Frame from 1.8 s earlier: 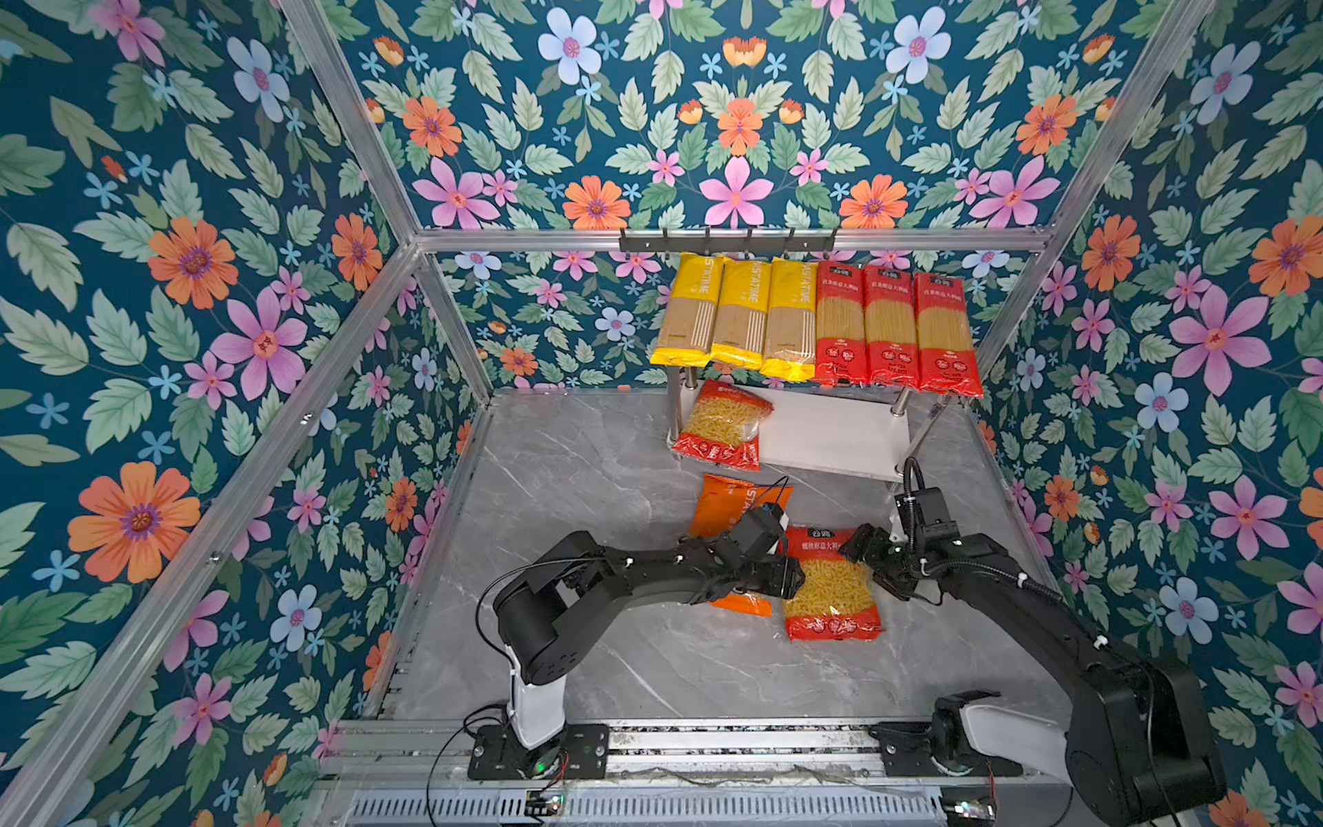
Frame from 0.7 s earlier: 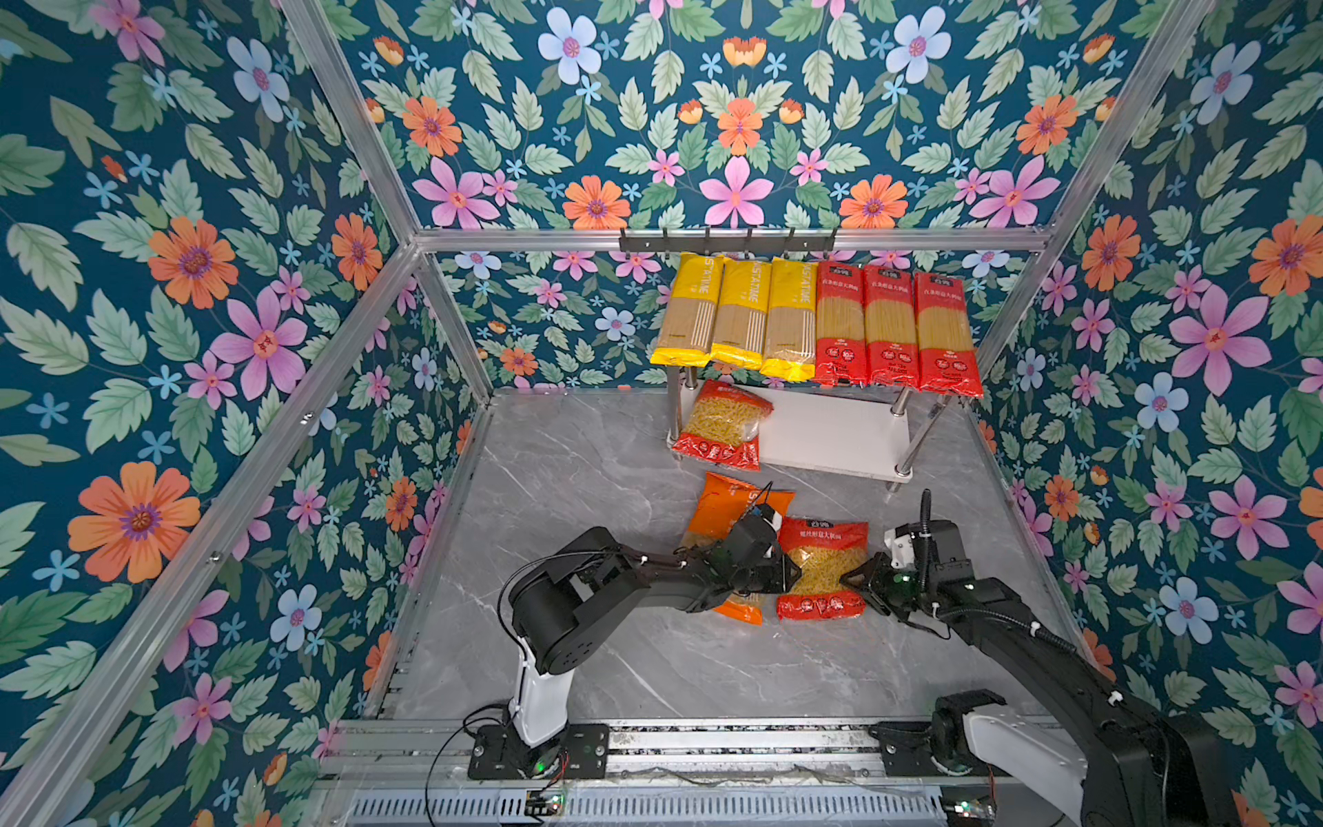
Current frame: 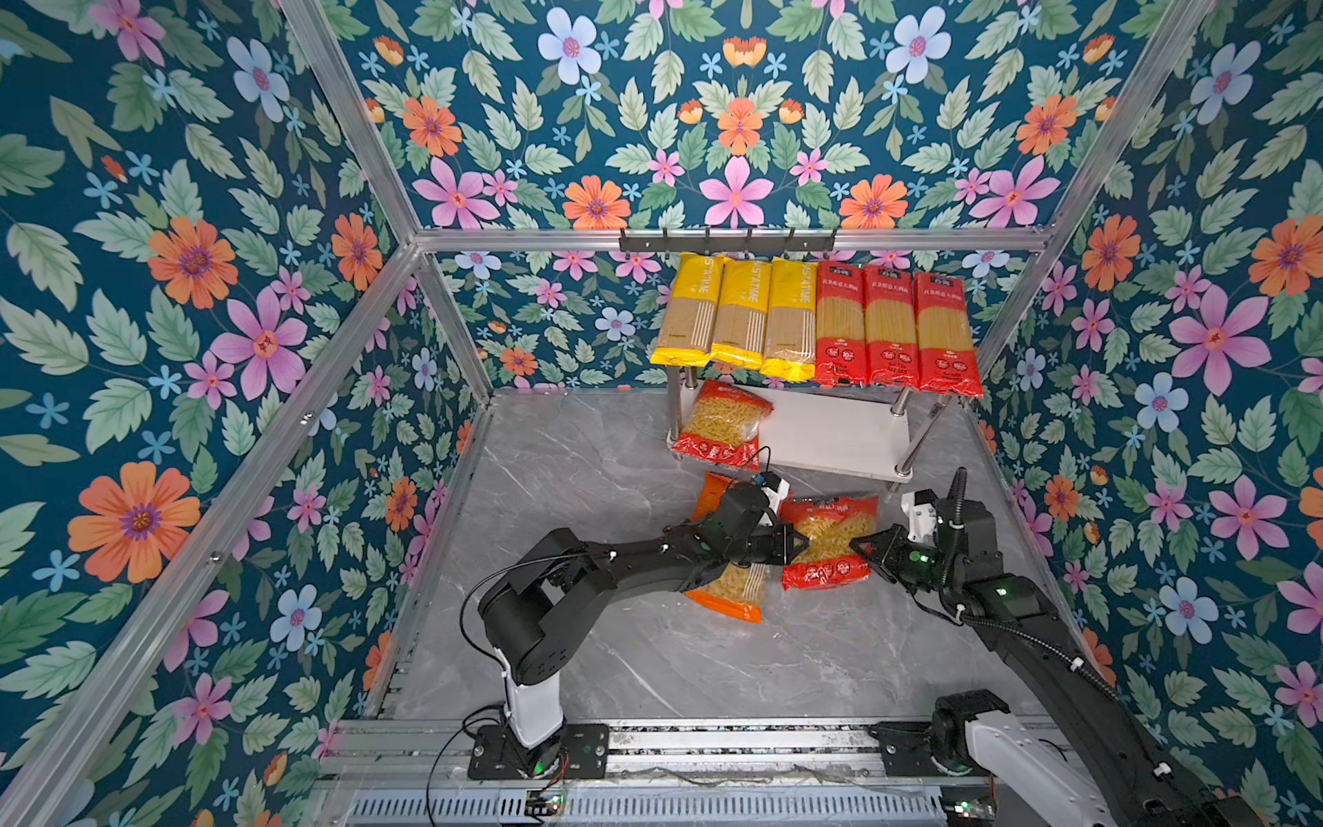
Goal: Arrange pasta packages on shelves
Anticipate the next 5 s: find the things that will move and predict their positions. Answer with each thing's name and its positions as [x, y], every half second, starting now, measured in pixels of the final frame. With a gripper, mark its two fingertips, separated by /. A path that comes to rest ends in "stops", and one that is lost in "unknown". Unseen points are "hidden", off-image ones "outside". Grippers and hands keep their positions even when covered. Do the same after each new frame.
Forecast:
red short-pasta bag: [825, 542] [819, 476] [798, 438] stops
orange pasta bag: [730, 548] [730, 548] [730, 548] [730, 548] [730, 548] [730, 548] [730, 548] [730, 548] [730, 548] [744, 540] [778, 520]
robot's left gripper: [802, 541]/[806, 541] [792, 473]/[796, 473] [775, 440]/[779, 441] [770, 424]/[774, 424] [751, 421]/[764, 424] [720, 443]/[734, 445] [704, 441]/[722, 443] [673, 486]/[700, 484] [681, 529]/[704, 524] [703, 531]/[707, 530] [724, 531]/[727, 531]
robot's right gripper: [850, 543]/[851, 544] [841, 486]/[841, 486] [816, 449]/[817, 449] [815, 442]/[816, 443] [826, 443]/[827, 444] [807, 444]/[808, 445] [801, 447]/[811, 454] [795, 492]/[811, 504] [761, 540]/[786, 554] [753, 545]/[760, 548] [773, 542]/[774, 543]

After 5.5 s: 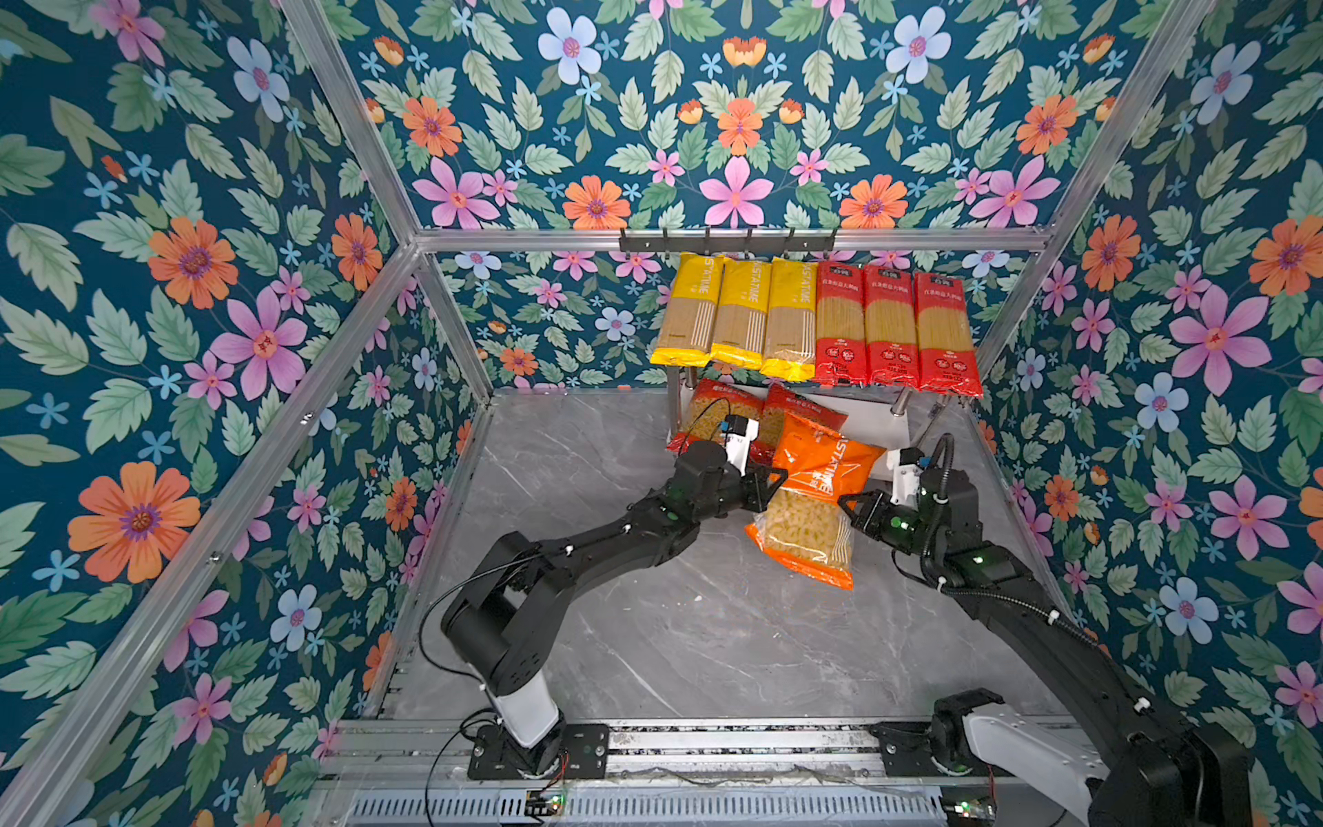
orange pasta bag: [812, 500] [834, 463] [847, 441] [846, 442] [851, 437] [853, 436] stops
robot's left gripper: [780, 471]/[783, 471] [812, 427]/[815, 428] [820, 415]/[823, 416] [817, 414]/[820, 415] [828, 410]/[831, 410] [817, 415]/[827, 417] [784, 434]/[797, 437] [771, 445]/[784, 447] [704, 473]/[727, 477] [588, 489]/[625, 491] [540, 504]/[580, 503]
robot's right gripper: [840, 500]/[840, 500] [864, 451]/[864, 451] [869, 432]/[869, 432] [862, 440]/[881, 448] [857, 479]/[877, 490] [843, 479]/[861, 491] [853, 474]/[871, 485] [837, 479]/[855, 489] [868, 492]/[889, 502] [929, 502]/[971, 517] [927, 509]/[963, 522]

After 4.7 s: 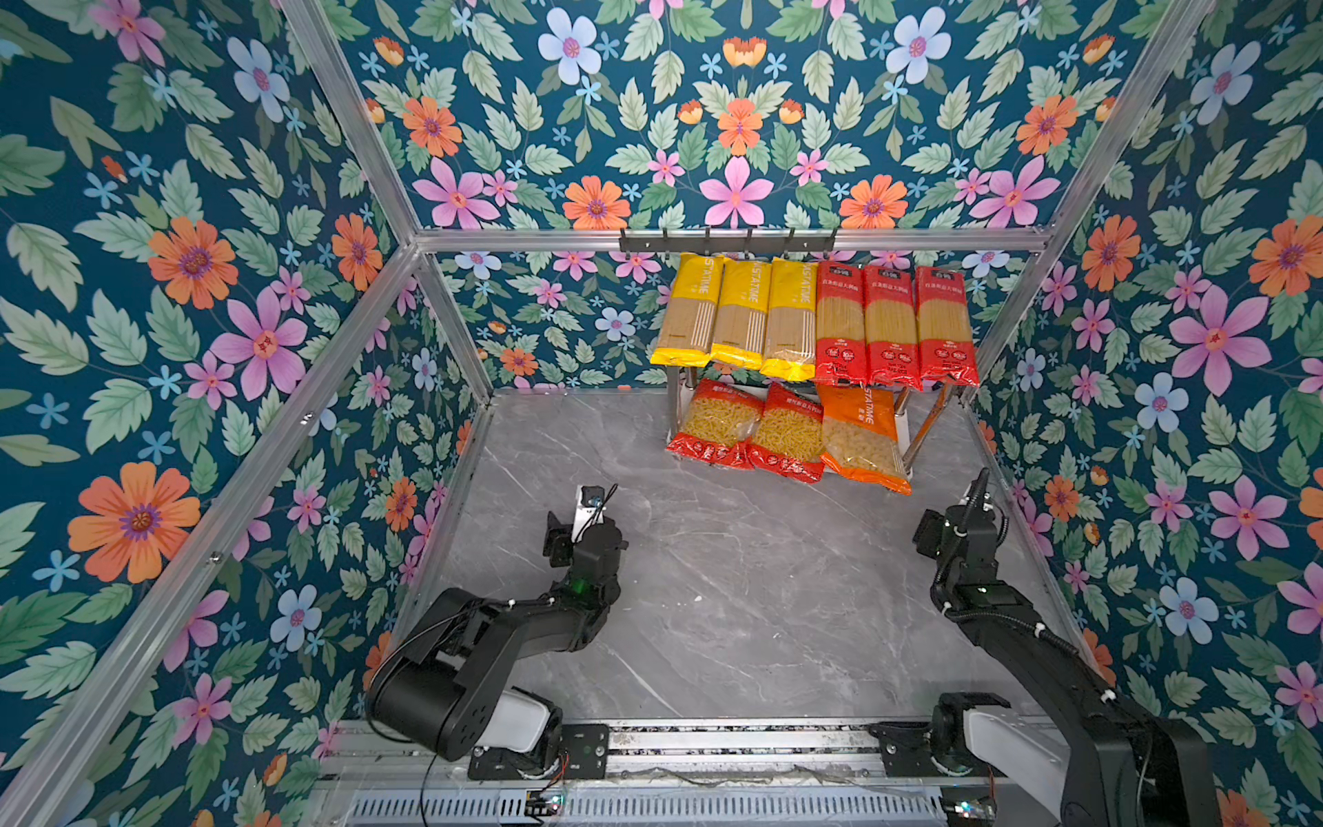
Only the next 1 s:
robot's left gripper: [551, 514]/[587, 512] [521, 508]/[564, 503] [508, 508]/[559, 496]
robot's right gripper: [931, 515]/[971, 529] [913, 525]/[947, 537] [894, 507]/[942, 518]

